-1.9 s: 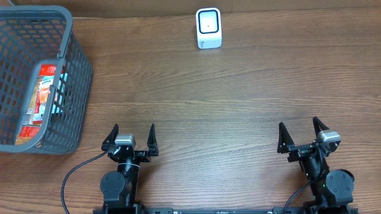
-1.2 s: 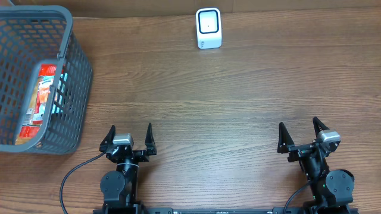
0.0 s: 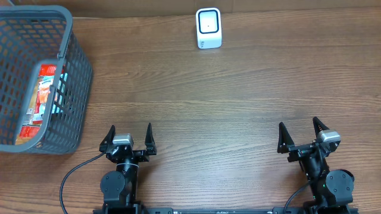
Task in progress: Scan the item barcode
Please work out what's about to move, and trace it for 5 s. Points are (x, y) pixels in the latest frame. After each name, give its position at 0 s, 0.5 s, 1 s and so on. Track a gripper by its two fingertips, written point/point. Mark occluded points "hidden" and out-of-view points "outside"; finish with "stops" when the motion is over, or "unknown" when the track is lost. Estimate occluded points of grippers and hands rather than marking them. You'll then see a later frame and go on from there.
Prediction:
robot's left gripper: (116, 126)/(147, 125) (116, 126)/(147, 125) (116, 126)/(147, 125) (116, 126)/(147, 125) (116, 126)/(147, 125) (116, 126)/(147, 125) (115, 126)/(147, 125) (115, 126)/(147, 125) (118, 126)/(149, 126) (114, 130)/(150, 135) (117, 105)/(153, 108)

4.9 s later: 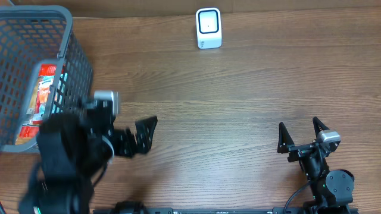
teal packet: (54, 93) hidden (54, 93) (54, 93) (54, 93) (53, 93) (50, 90) (47, 87) (1, 30) (104, 53) (213, 82)
small orange packet: (46, 92) hidden (46, 92) (46, 92) (46, 92) (46, 91) (42, 87) (39, 84) hidden (119, 61) (205, 82)
green-lidded jar: hidden hidden hidden hidden hidden hidden hidden hidden (21, 45) (118, 66) hidden
robot's left gripper: (118, 114)/(153, 118) (80, 53)/(116, 51) outside/(31, 53) (8, 86)/(39, 77) (35, 93)/(61, 87) (51, 104)/(72, 97) (54, 101)/(65, 97) (22, 77)/(38, 73) outside/(3, 38) (109, 62)/(129, 63) (202, 90)/(220, 96)

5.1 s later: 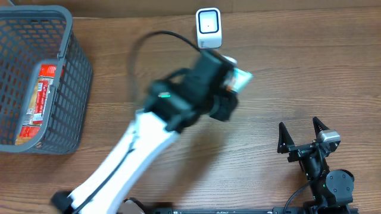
teal packet: (233, 88) (250, 113) (263, 119) (263, 120) (262, 124) (263, 126) (263, 125) (261, 125) (240, 123) (232, 134) (230, 140)
small orange packet: (227, 87) hidden hidden hidden hidden hidden hidden hidden hidden (227, 141) (227, 141)
green-lidded jar: hidden (242, 122) (258, 129) (258, 129) hidden hidden hidden hidden (259, 130) stops
robot's left gripper: (216, 97)/(233, 103) (236, 116)/(252, 120) (251, 123)/(266, 126) (250, 124)/(265, 127) (246, 127)/(269, 132) (249, 125)/(272, 131) (253, 120)/(273, 127) (251, 120)/(266, 126) (228, 115)/(243, 119) (222, 135)/(237, 138) (219, 135)/(240, 137)

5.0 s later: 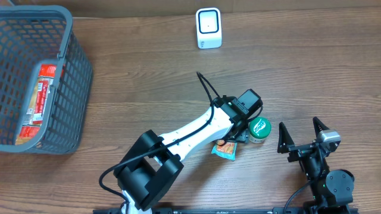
teal packet: (230, 140) (229, 140) (229, 139) (232, 139) (242, 137) (247, 136) stops
small orange packet: (227, 141) (215, 138) (211, 139) (213, 141) (222, 142) (227, 142) stops
green-lidded jar: (259, 130) (259, 130) (259, 130) (260, 130) (265, 130) stops
robot's left gripper: (219, 135)/(240, 137) (215, 136)/(224, 137) (204, 132)/(214, 133) (214, 137)/(223, 138) (224, 138)/(236, 140) (216, 131)/(243, 135) (214, 119)/(242, 124) (206, 81)/(238, 86) (113, 35)/(149, 27) (19, 45)/(57, 32) outside/(24, 62)

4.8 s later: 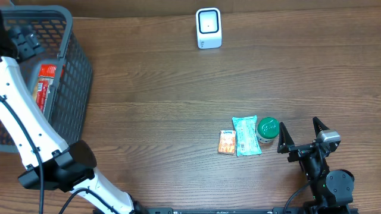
long orange spaghetti pack: (40, 104) (40, 104) (40, 104) (40, 104) (40, 104) (40, 104) (33, 98) (13, 83) (27, 65) (101, 66) (165, 103)
thin red stick sachet: (40, 102) (40, 102) (40, 102) (40, 102) (40, 102) (40, 101) (39, 100) hidden hidden (92, 63) (159, 92)
robot's left gripper: outside/(30, 48) outside/(18, 73) (7, 88)/(40, 82) (16, 85)/(48, 83) (27, 97)/(54, 94) (35, 104)/(58, 101) (42, 100)/(44, 100) (22, 87)/(25, 86) outside (119, 63)/(122, 63) (167, 100)/(170, 100)

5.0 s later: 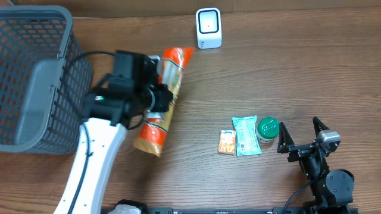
long orange spaghetti pack: (164, 102) (186, 121) (203, 130) (210, 132) stops
thin red stick sachet: (158, 91) (183, 112) (203, 122) (210, 126) stops
robot's left gripper: (166, 98)/(168, 98) (183, 120)/(185, 120) (204, 128)/(207, 127) (210, 128)/(213, 127) (199, 130)/(225, 128) (191, 109)/(220, 109) (141, 88)/(172, 84) (91, 97)/(121, 85) stops

